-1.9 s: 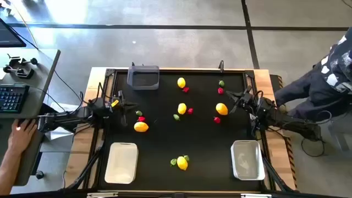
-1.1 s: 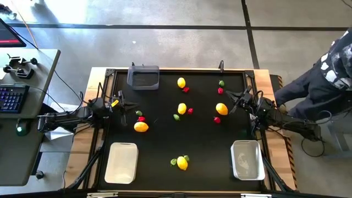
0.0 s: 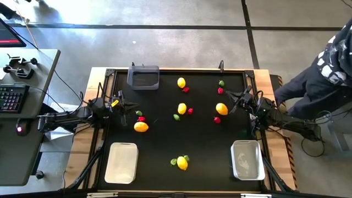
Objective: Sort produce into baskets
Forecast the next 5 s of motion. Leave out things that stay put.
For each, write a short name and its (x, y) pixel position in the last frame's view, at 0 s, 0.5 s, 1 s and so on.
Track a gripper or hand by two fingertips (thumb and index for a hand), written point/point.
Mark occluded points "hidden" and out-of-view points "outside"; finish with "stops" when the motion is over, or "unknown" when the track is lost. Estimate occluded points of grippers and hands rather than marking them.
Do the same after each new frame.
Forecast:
right gripper: (226, 91)/(226, 93) (226, 91)/(226, 93) (226, 91)/(226, 93) (226, 91)/(226, 93) (227, 90)/(226, 92) (223, 94)/(223, 95) (216, 97)/(216, 98) (210, 97)/(210, 98) (199, 103)/(197, 109) (189, 110)/(187, 118) (188, 109)/(186, 117)

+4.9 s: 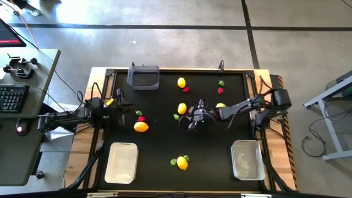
right gripper: (188, 109)/(186, 117) (189, 109)/(187, 116) (191, 109)/(189, 114) (197, 116)/(196, 120) (217, 139)/(218, 143) (231, 150)/(233, 154) (230, 149)/(233, 153) (221, 143)/(223, 149) (211, 137)/(214, 144) (193, 116)/(192, 123) (187, 103)/(186, 111)

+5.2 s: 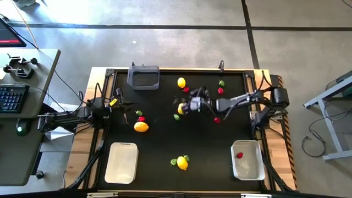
yellow lemon: (181, 83) (181, 83) (181, 83) (182, 83) (171, 79) (156, 72) (152, 72) (151, 74) (150, 75) stops
right gripper: (185, 98)/(184, 107) (182, 83)/(185, 91) (180, 79)/(184, 87) (181, 80)/(185, 87) (170, 75)/(173, 82) (155, 69)/(159, 76) (151, 69)/(155, 76) (150, 70)/(153, 77) (149, 72)/(152, 79) (149, 72)/(153, 80) (149, 72)/(154, 81)

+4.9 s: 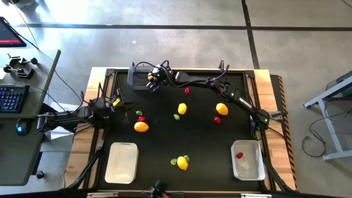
left gripper: (140, 102)/(138, 105) (140, 102)/(138, 105) (140, 101)/(139, 105) (141, 100)/(139, 106) (141, 100)/(140, 106) (142, 102)/(139, 108) (143, 105)/(138, 110) (143, 108)/(137, 113) (143, 111)/(137, 114) stops
right gripper: (149, 72)/(153, 81) (150, 73)/(155, 83) (153, 79)/(156, 89) (156, 85)/(158, 95) (159, 91)/(160, 101) (171, 93)/(172, 99) (183, 94)/(184, 98) (188, 96)/(189, 98) stops

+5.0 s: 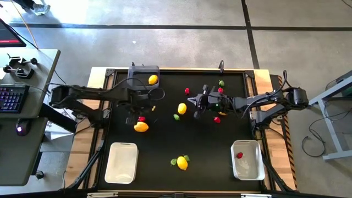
left gripper: (140, 109)/(136, 112) (126, 132)/(122, 133) (124, 152)/(120, 152) (125, 154)/(120, 155) (130, 151)/(122, 155) (144, 141)/(137, 146) (159, 130)/(154, 135) (164, 121)/(162, 124) (162, 116)/(161, 117) stops
right gripper: (187, 98)/(188, 100) (188, 95)/(189, 96) (188, 95)/(189, 96) (188, 95)/(189, 96) (189, 95)/(189, 97) (190, 96)/(190, 98) (191, 95)/(192, 98) (199, 92)/(201, 97) (210, 90)/(212, 97) (217, 88)/(218, 96) (219, 87)/(221, 95)
hand on the right: outside outside outside outside outside outside outside outside (348, 157)/(345, 162) (340, 129)/(336, 131) (329, 92)/(324, 90)

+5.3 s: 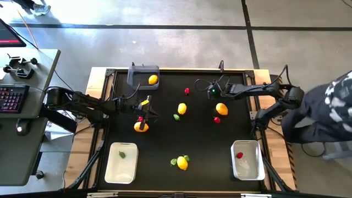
right gripper: (219, 87)/(221, 95) (219, 87)/(221, 94) (220, 88)/(221, 93) (220, 88)/(221, 93) (219, 88)/(220, 94) (219, 89)/(220, 94) (227, 110)/(229, 115) (240, 140)/(244, 144) (247, 153)/(252, 156) (245, 154)/(251, 157) (244, 153)/(252, 158)

